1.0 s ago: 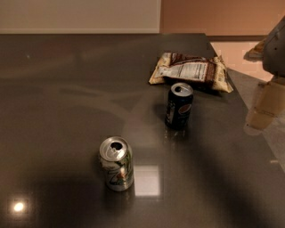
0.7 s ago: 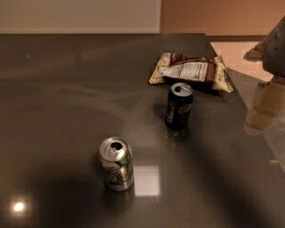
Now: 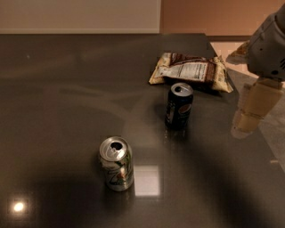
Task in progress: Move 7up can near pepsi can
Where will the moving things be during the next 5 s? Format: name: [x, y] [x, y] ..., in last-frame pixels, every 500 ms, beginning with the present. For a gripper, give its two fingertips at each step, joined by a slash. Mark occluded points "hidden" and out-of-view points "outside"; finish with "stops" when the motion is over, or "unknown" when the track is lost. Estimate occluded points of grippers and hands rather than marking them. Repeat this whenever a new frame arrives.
silver and green 7up can: [117, 163] [117, 163] [117, 163] [117, 163] [117, 163] [117, 163] [117, 163] [119, 164] [125, 155] [147, 140] [165, 131]
robot gripper: [227, 61]/[238, 135] [196, 69]/[213, 148] [166, 80]/[187, 162] [138, 98]/[161, 181] [122, 110]/[147, 193] [113, 120]/[138, 200] [108, 130]/[130, 198] [108, 146]/[119, 178] [114, 136]/[122, 167] [139, 120]/[143, 149] [160, 112]/[160, 138]

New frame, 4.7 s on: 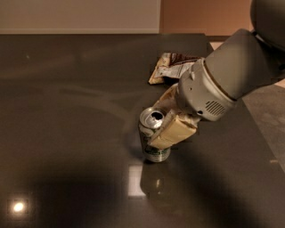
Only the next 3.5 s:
silver and green 7up can: [155, 134] [171, 129] [187, 124] [191, 123] [194, 123] [195, 122] stops
robot gripper: [148, 114]/[150, 143] [166, 111]/[165, 136] [184, 108]/[179, 129] [189, 108]/[184, 127] [192, 109]/[187, 126] [194, 109]/[188, 125] [201, 101]/[189, 130] [208, 94]/[188, 135]

